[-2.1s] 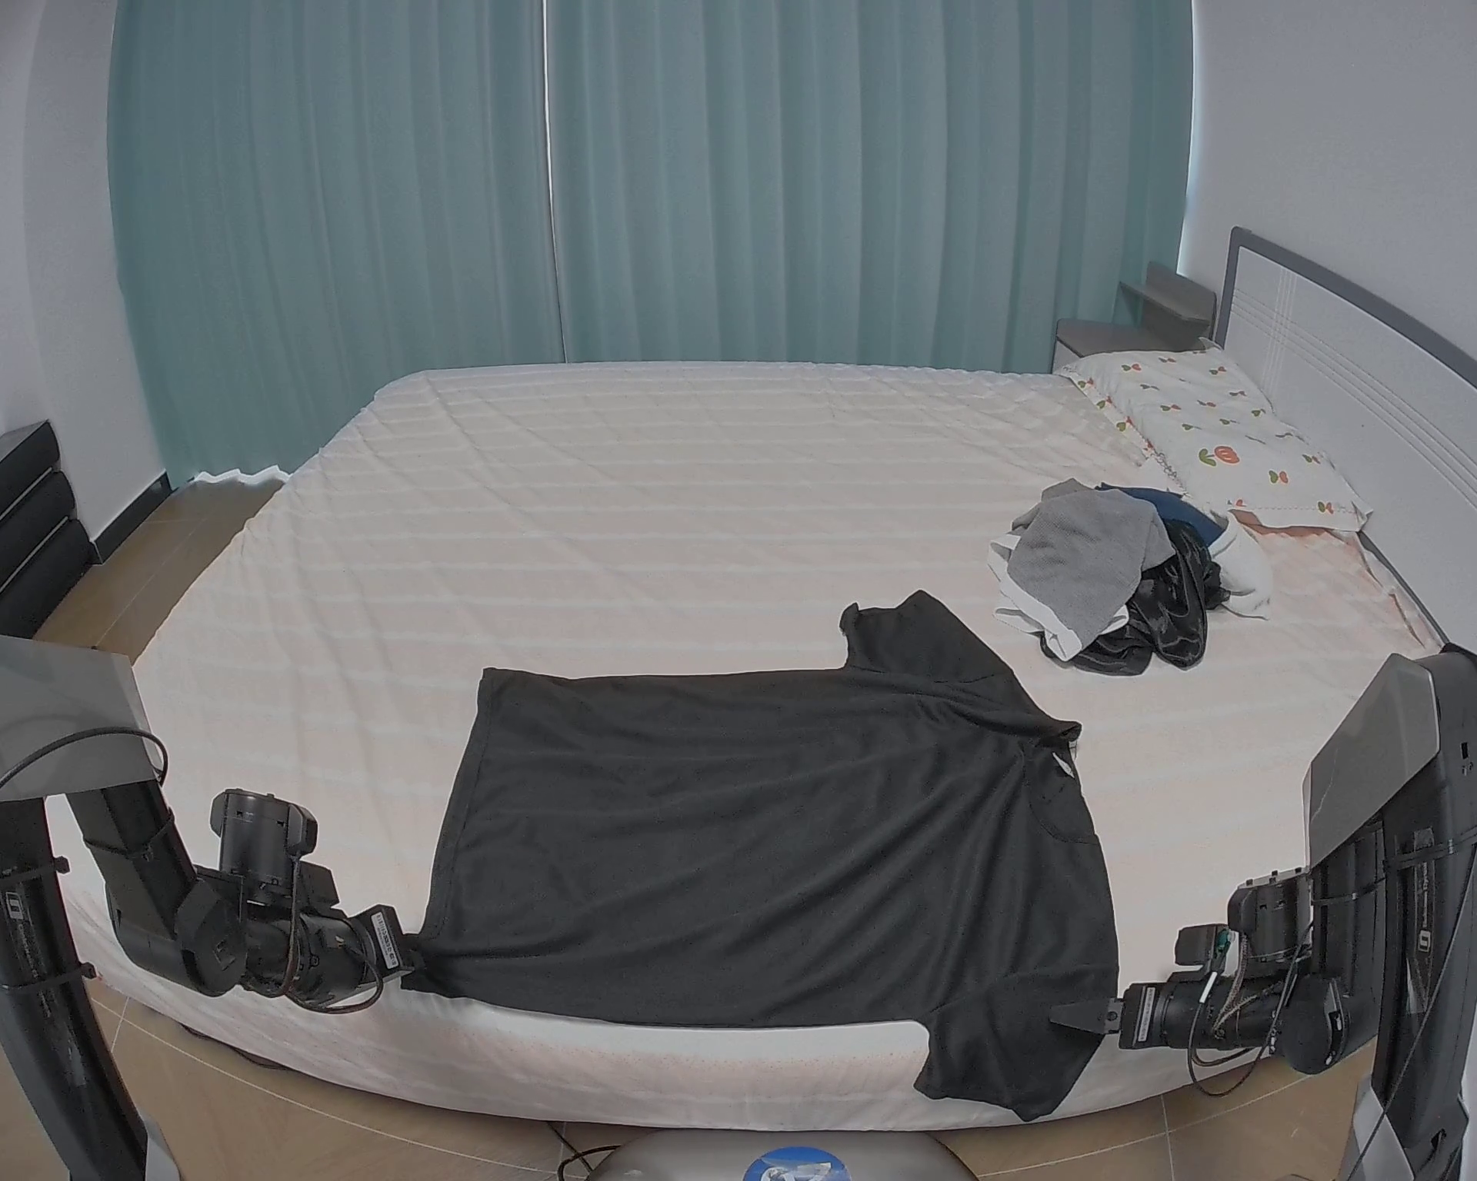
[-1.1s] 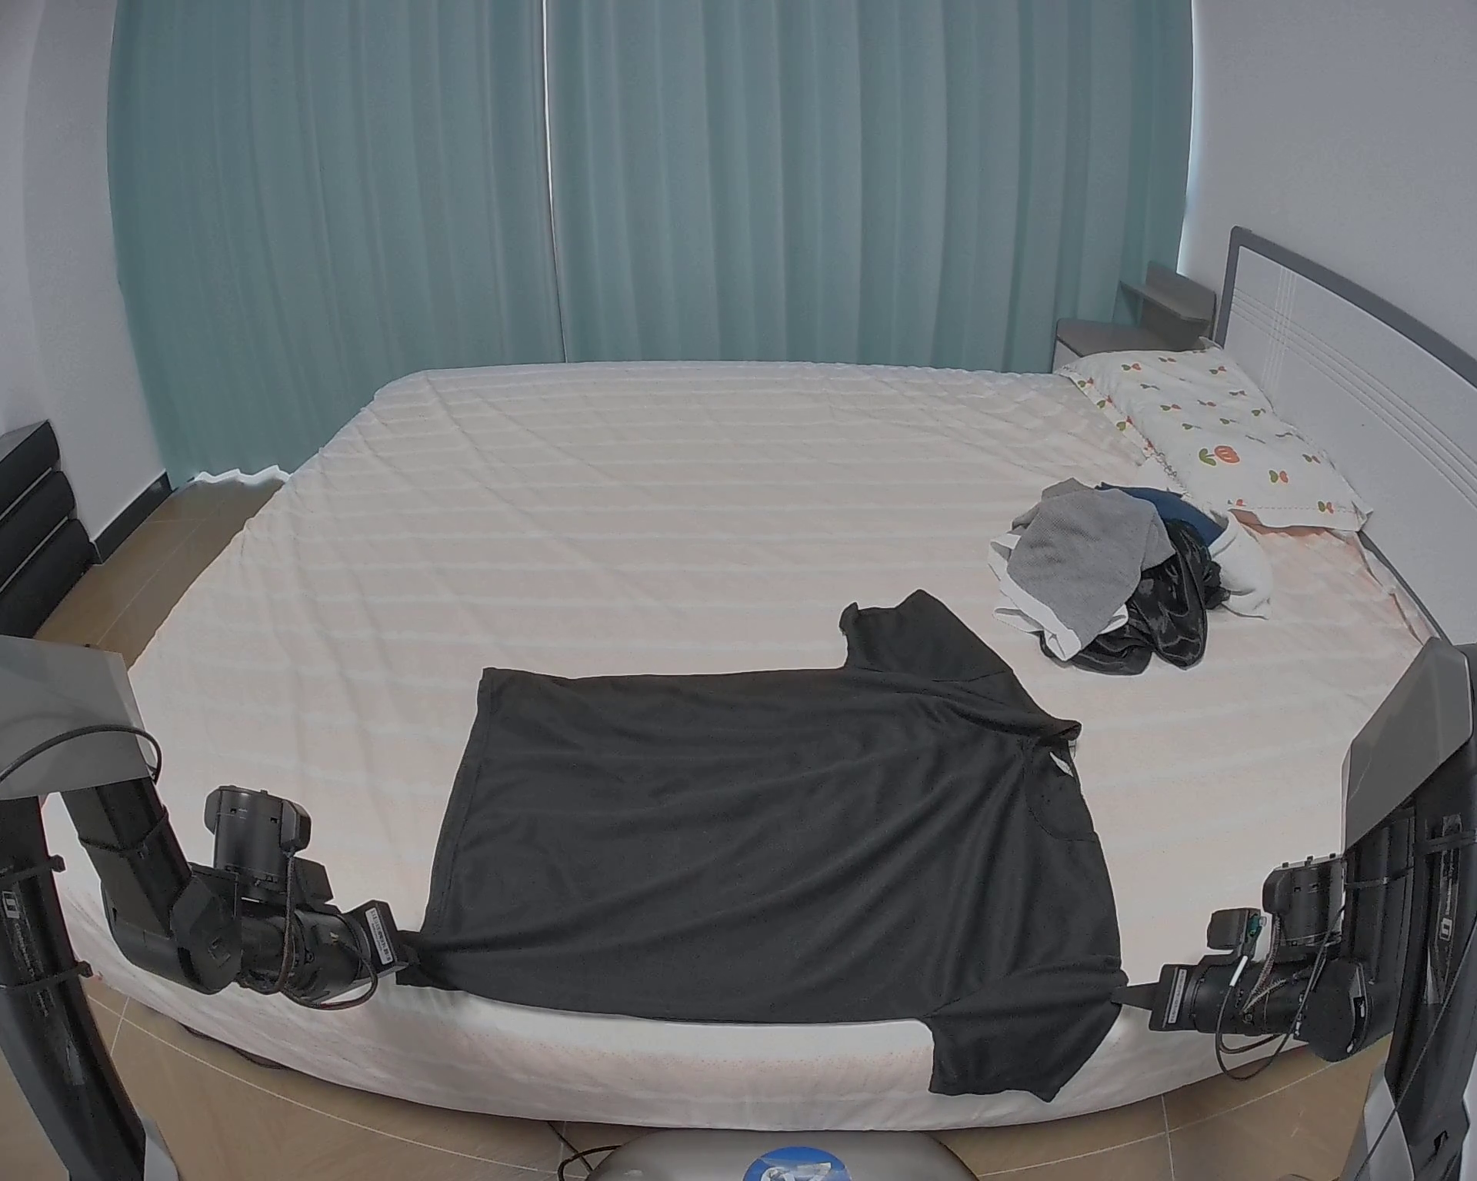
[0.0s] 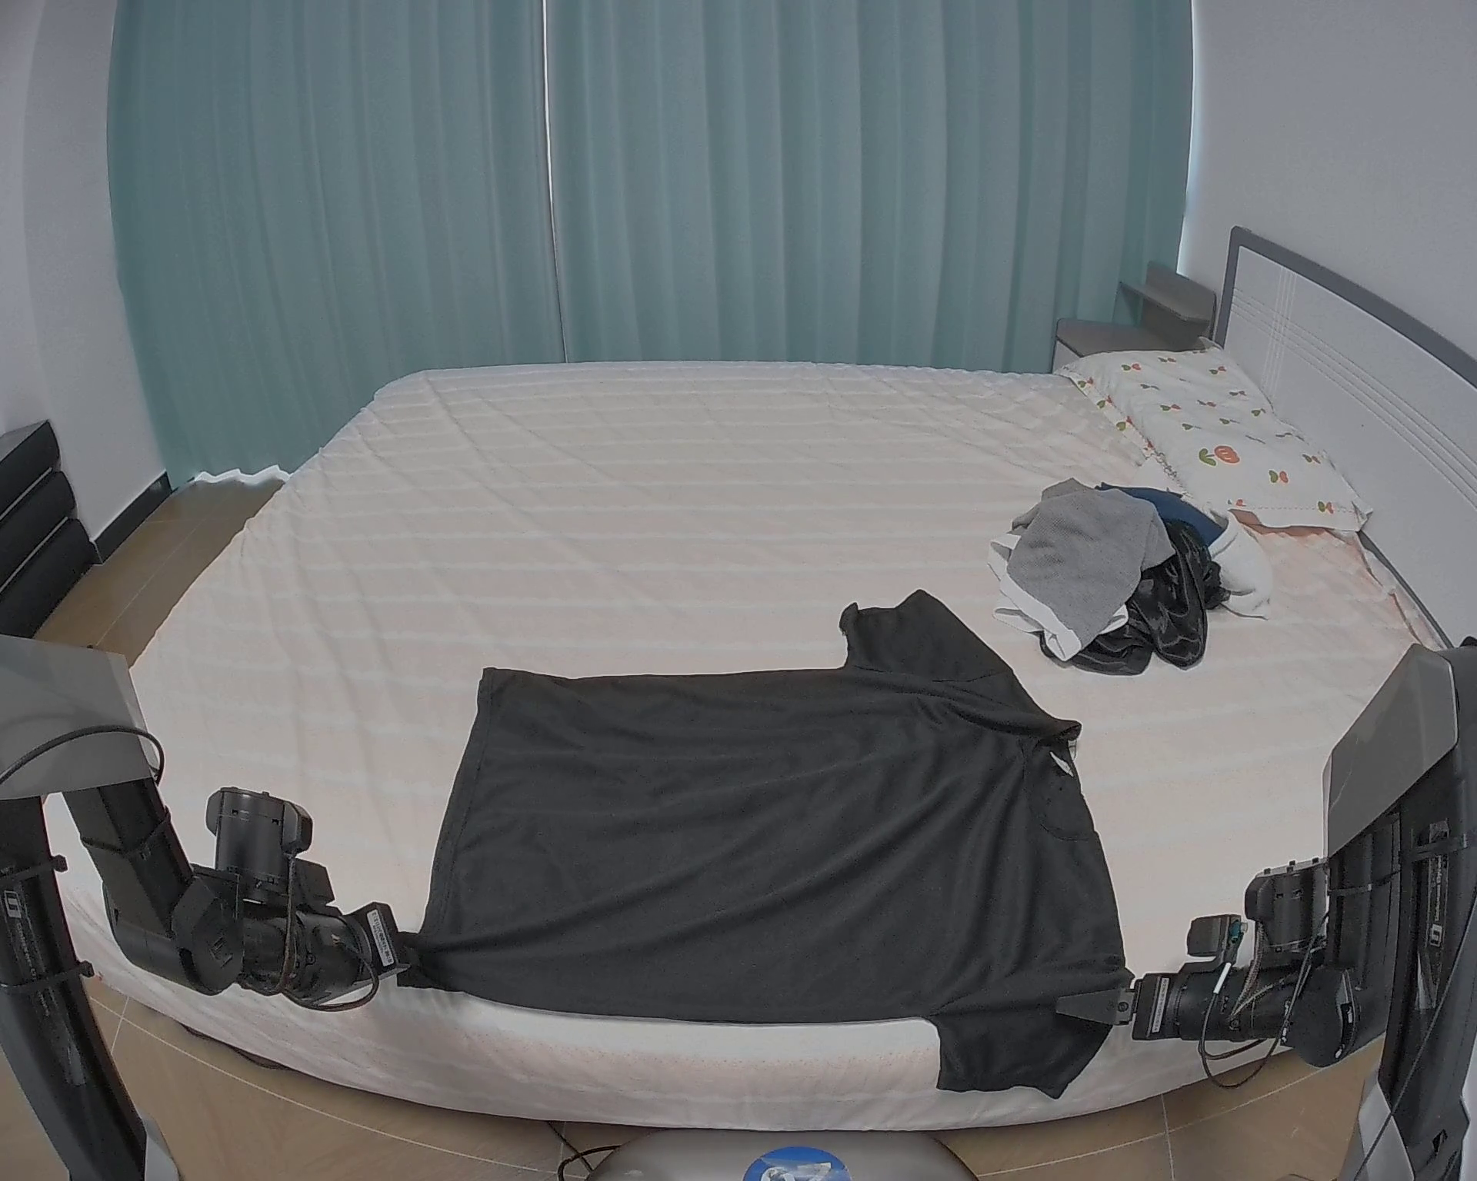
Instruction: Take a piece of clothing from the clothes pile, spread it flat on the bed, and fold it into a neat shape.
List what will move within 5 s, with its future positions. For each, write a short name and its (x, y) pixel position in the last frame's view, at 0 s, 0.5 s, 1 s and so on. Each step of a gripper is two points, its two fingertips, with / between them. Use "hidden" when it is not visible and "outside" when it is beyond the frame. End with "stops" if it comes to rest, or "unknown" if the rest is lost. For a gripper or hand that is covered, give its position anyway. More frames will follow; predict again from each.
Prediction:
black T-shirt: (801, 840) (801, 840) (801, 841) (797, 856) (791, 879) (785, 902) (783, 907) (784, 865) (782, 847) stops
robot's left gripper: (410, 958)/(414, 956) (409, 958)/(414, 956) (404, 958)/(408, 956) (380, 964)/(385, 963) (376, 1009)/(381, 1009) (358, 1052)/(363, 1053) (352, 1052)/(357, 1053) (364, 960)/(369, 959) (347, 914)/(352, 911) (367, 889)/(370, 886) (387, 867)/(390, 862)
robot's right gripper: (1060, 1003)/(1122, 1003) (1072, 999)/(1099, 999) (1105, 999)/(1108, 999) (1112, 1032)/(1116, 1031) (1127, 1063)/(1131, 1062) (1141, 1083)/(1145, 1082) (1148, 1070)/(1152, 1069) (1151, 943)/(1154, 943) (1144, 905)/(1147, 906) (1132, 890)/(1135, 891) (1107, 857)/(1111, 857)

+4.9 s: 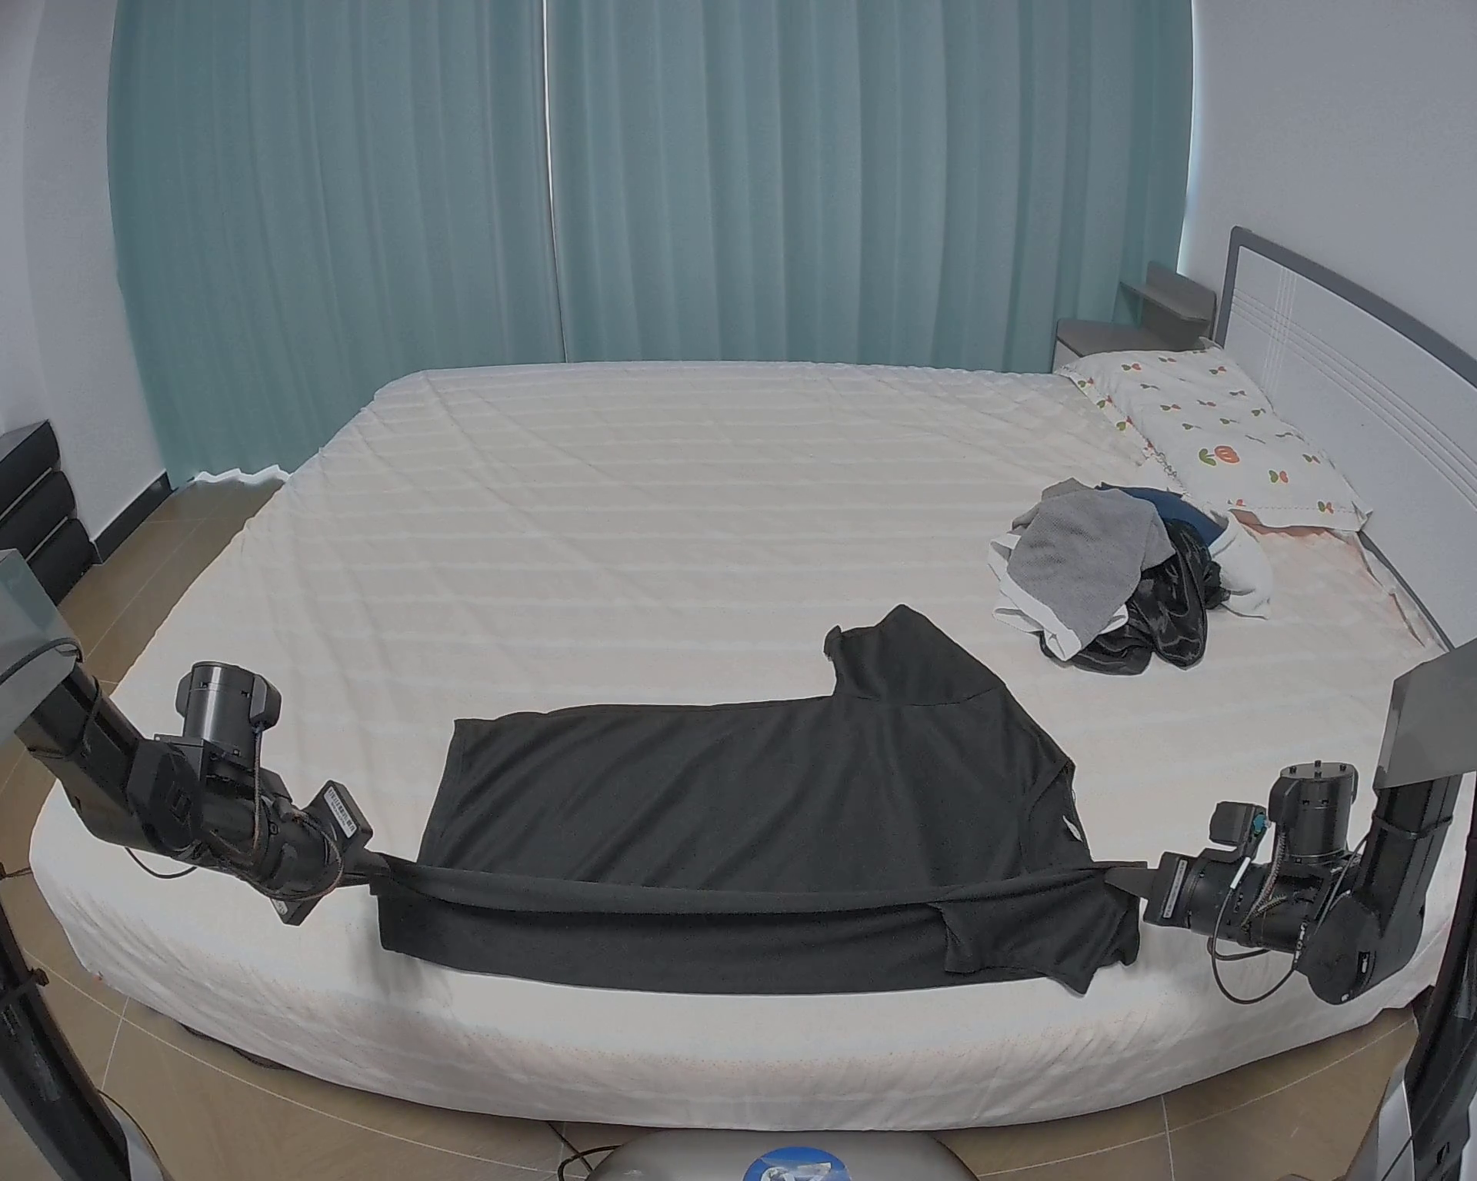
black T-shirt: (780, 842) (778, 840) (778, 840) (778, 840) (778, 841) (778, 845) (778, 853) (779, 865) stops
robot's left gripper: (383, 871)/(386, 866) (406, 854)/(409, 850) (419, 857)/(422, 852) (397, 883)/(440, 818) (391, 901)/(445, 818) (381, 891)/(435, 805) (402, 911)/(462, 829) (415, 930)/(483, 856) (424, 945)/(503, 884) (416, 876)/(472, 795) (393, 866)/(442, 784)
robot's right gripper: (1113, 865)/(1116, 866) (1096, 855)/(1099, 855) (1092, 852)/(1095, 853) (1061, 859)/(1099, 868) (1084, 823)/(1135, 859) (1110, 804)/(1155, 850) (1101, 812)/(1148, 857) (1089, 827)/(1138, 870) stops

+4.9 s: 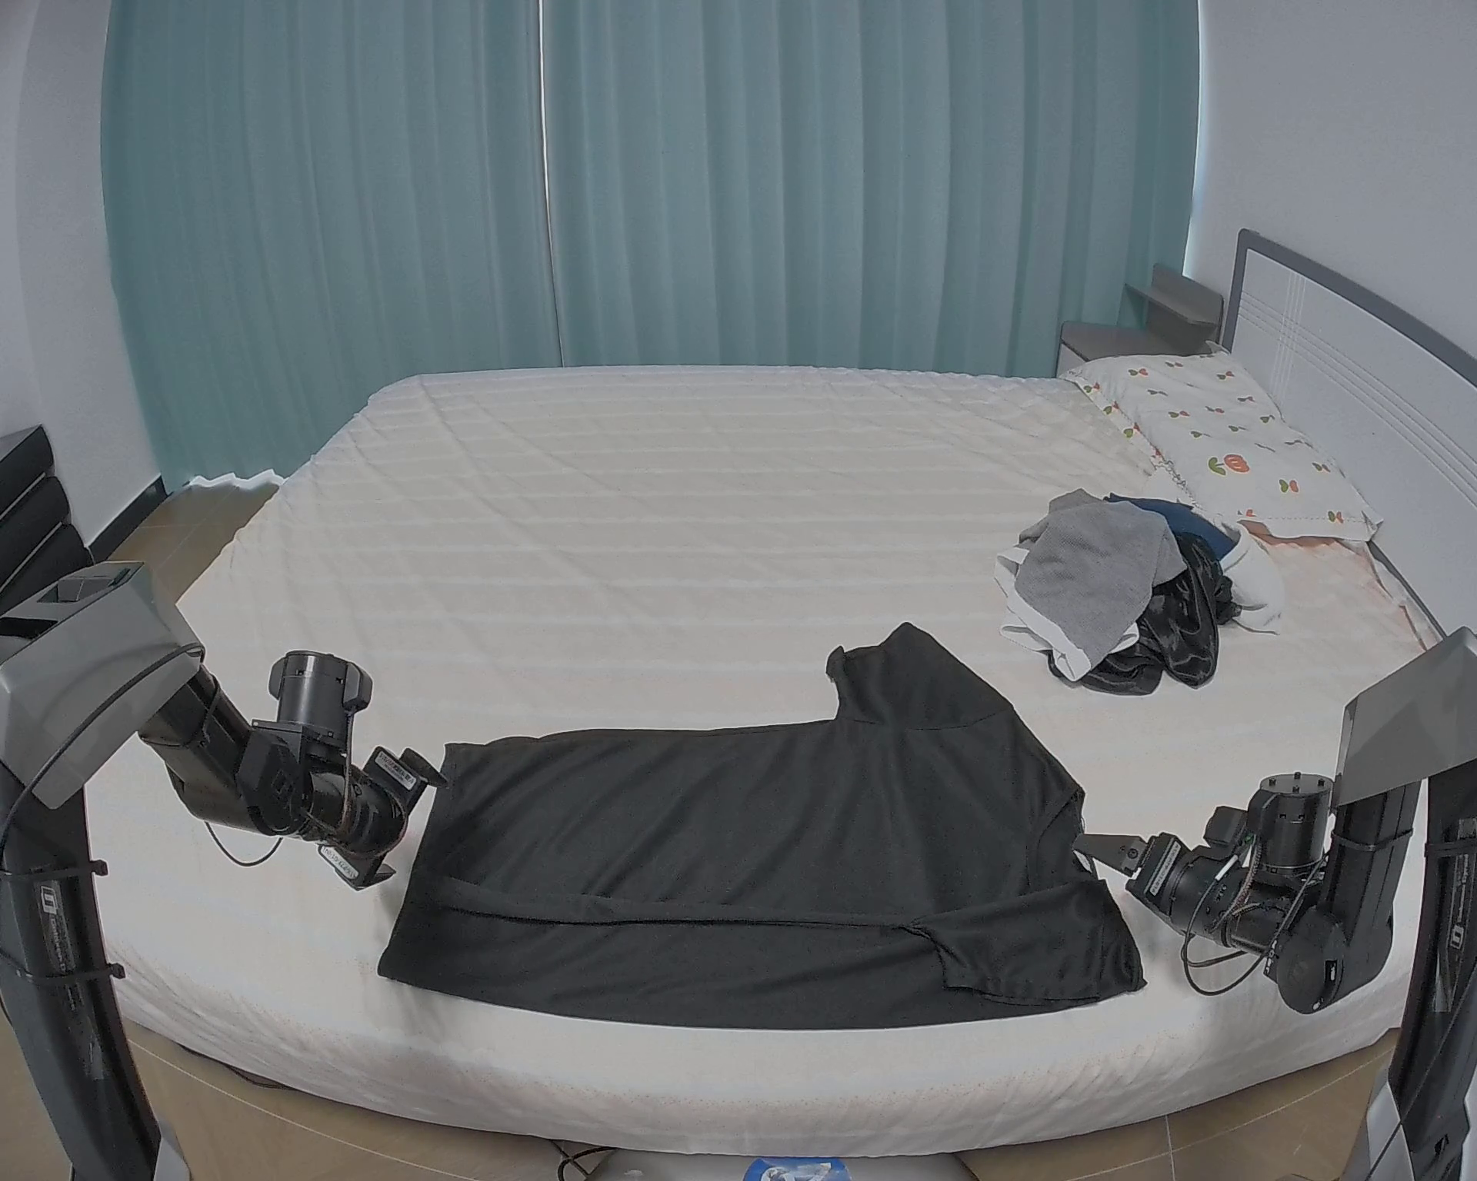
robot's left gripper: (395, 866)/(445, 784) (415, 889)/(471, 805) (503, 897)/(578, 819) (588, 897)/(675, 828) (594, 920)/(684, 856) (593, 929)/(685, 870) (558, 877)/(642, 816) (501, 856)/(578, 790) (437, 833)/(502, 759) (414, 852)/(485, 804) (421, 854)/(491, 824)
robot's right gripper: (1082, 835)/(1132, 878) (1083, 835)/(1132, 877) (1078, 837)/(1129, 879) (1074, 851)/(1126, 892) (1071, 857)/(1124, 897) stops

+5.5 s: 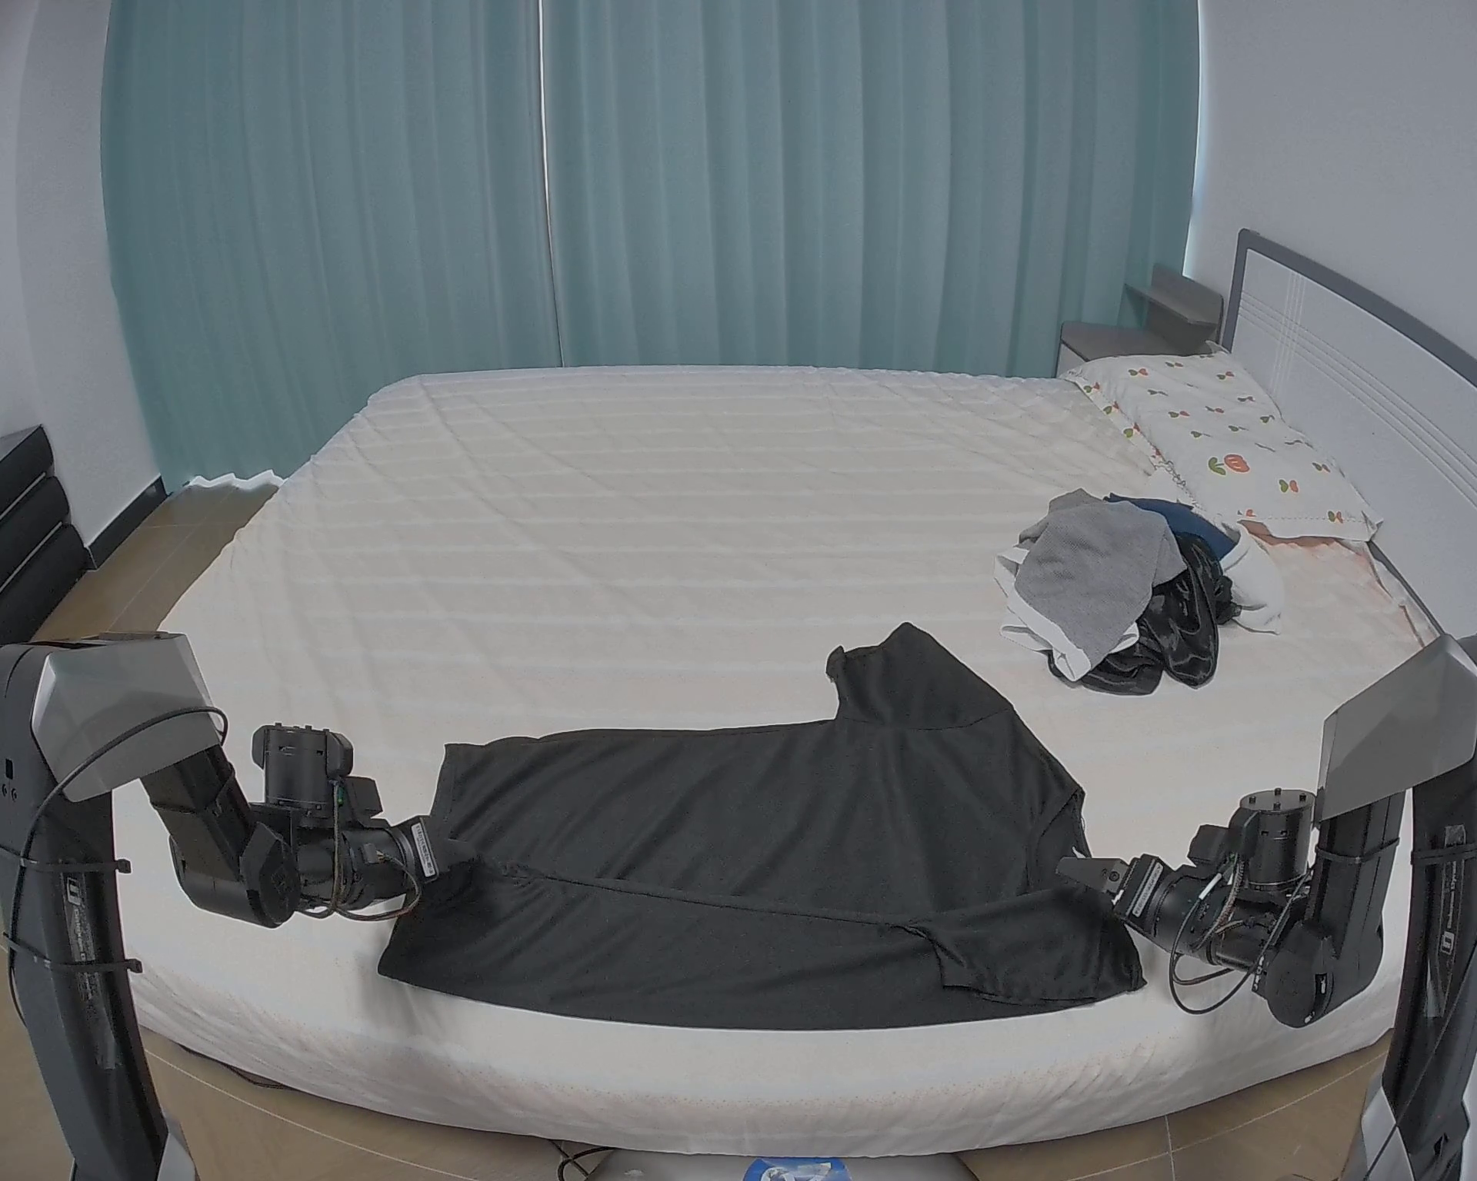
robot's left gripper: (446, 859)/(466, 851) (438, 862)/(442, 860) (432, 864)/(436, 862) (431, 865)/(436, 863) (431, 867)/(436, 864) (430, 867)/(435, 865) (425, 870)/(429, 868) (399, 851)/(404, 848) (386, 871)/(391, 869) (373, 895)/(378, 893) (360, 888)/(365, 886)
robot's right gripper: (1066, 858)/(1120, 897) (1062, 805)/(1123, 841) (1036, 806)/(1090, 834) (1032, 859)/(1091, 874) (1040, 881)/(1100, 896) (1059, 889)/(1089, 895) (1081, 877)/(1085, 878) (1105, 852)/(1109, 853) stops

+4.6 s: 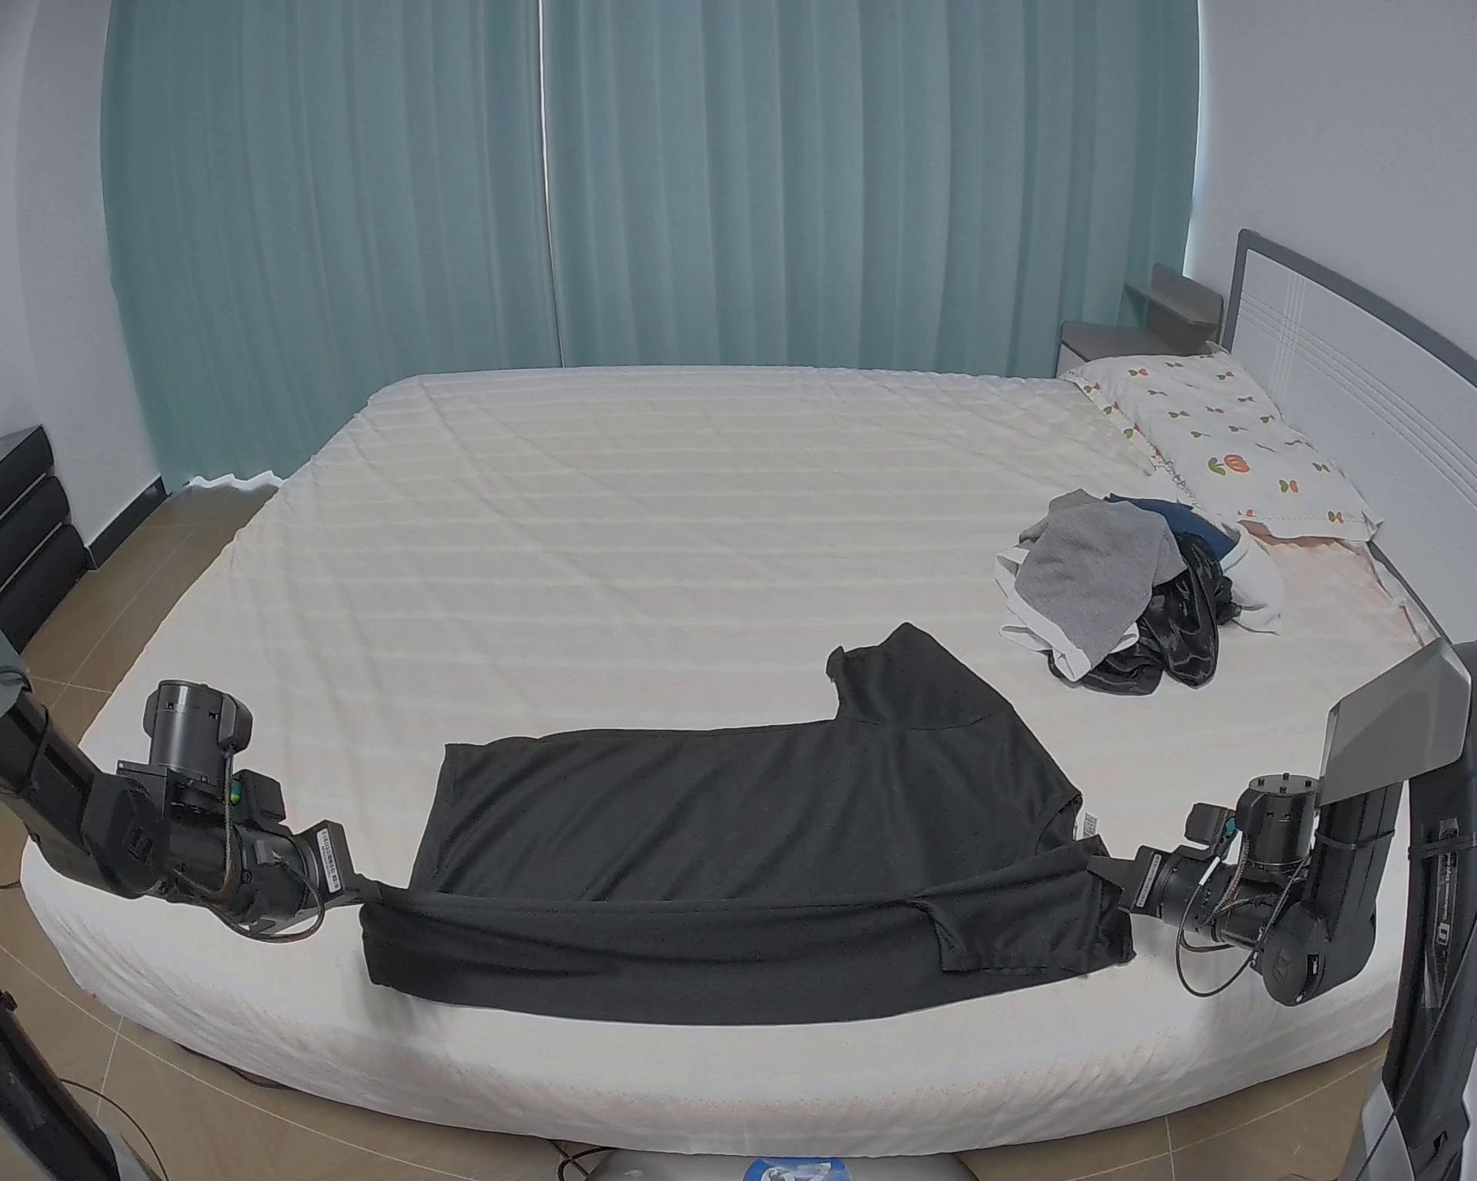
robot's left gripper: (370, 890)/(375, 888) (358, 876)/(363, 874) (383, 861)/(388, 859) (399, 896)/(404, 894) (372, 926)/(448, 887) (363, 896)/(440, 849) (361, 884)/(438, 834) (364, 859)/(432, 797) (398, 795)/(462, 731) (443, 735)/(505, 679) (440, 762)/(502, 709)
robot's right gripper: (1097, 854)/(1101, 855) (1097, 855)/(1101, 856) (1092, 857)/(1096, 858) (1080, 862)/(1083, 863) (1054, 860)/(1108, 875) (1074, 819)/(1125, 858) (1075, 816)/(1126, 856) (1072, 817)/(1124, 856) (1066, 823)/(1119, 862) (1055, 838)/(1109, 875) (1045, 851)/(1100, 886)

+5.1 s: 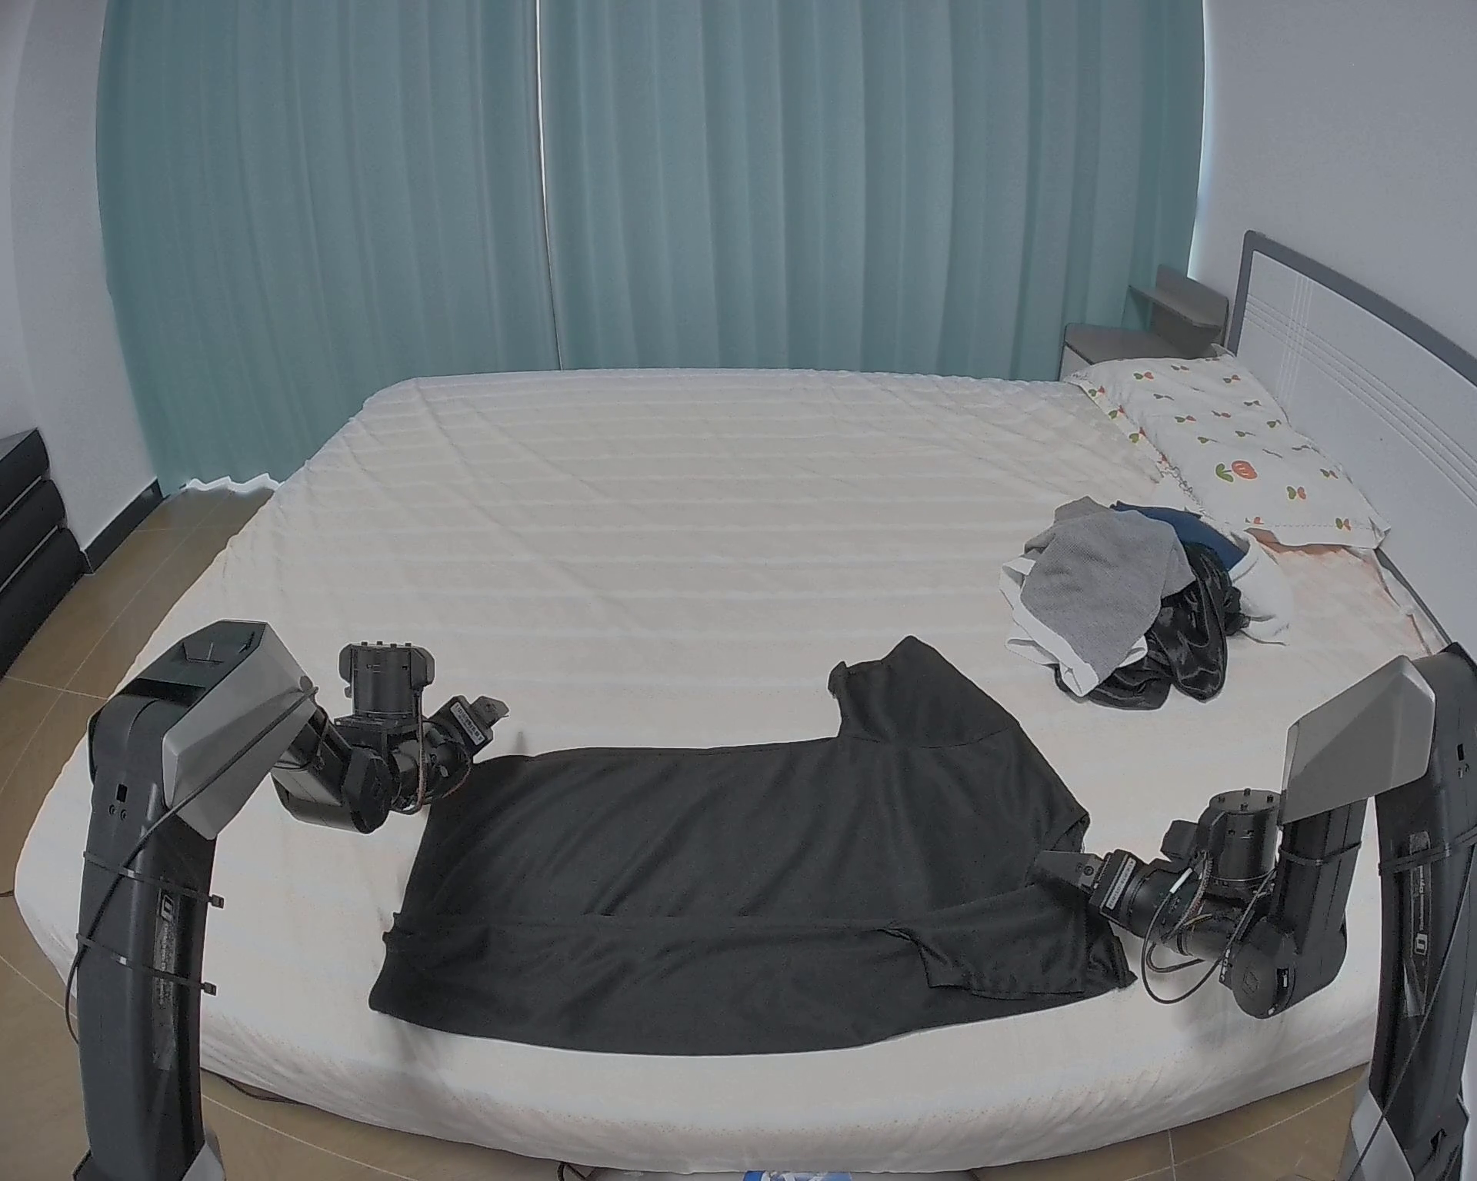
robot's left gripper: (439, 762)/(501, 710) (428, 778)/(490, 729) (443, 782)/(505, 734) (463, 759)/(468, 755) (456, 748)/(460, 743) (455, 750)/(459, 745) (456, 754)/(460, 749) (456, 753)/(460, 748) (456, 752)/(460, 747) (454, 749)/(457, 744) (429, 711)/(432, 706)
robot's right gripper: (1044, 851)/(1100, 886) (1043, 852)/(1099, 887) (1042, 853)/(1097, 888) (1048, 846)/(1104, 881) (1053, 785)/(1111, 817) (1027, 701)/(1095, 725) (987, 676)/(1056, 698) (983, 689)/(1049, 716) (976, 702)/(1025, 721) (1010, 705)/(1014, 707) (1020, 674)/(1024, 675)

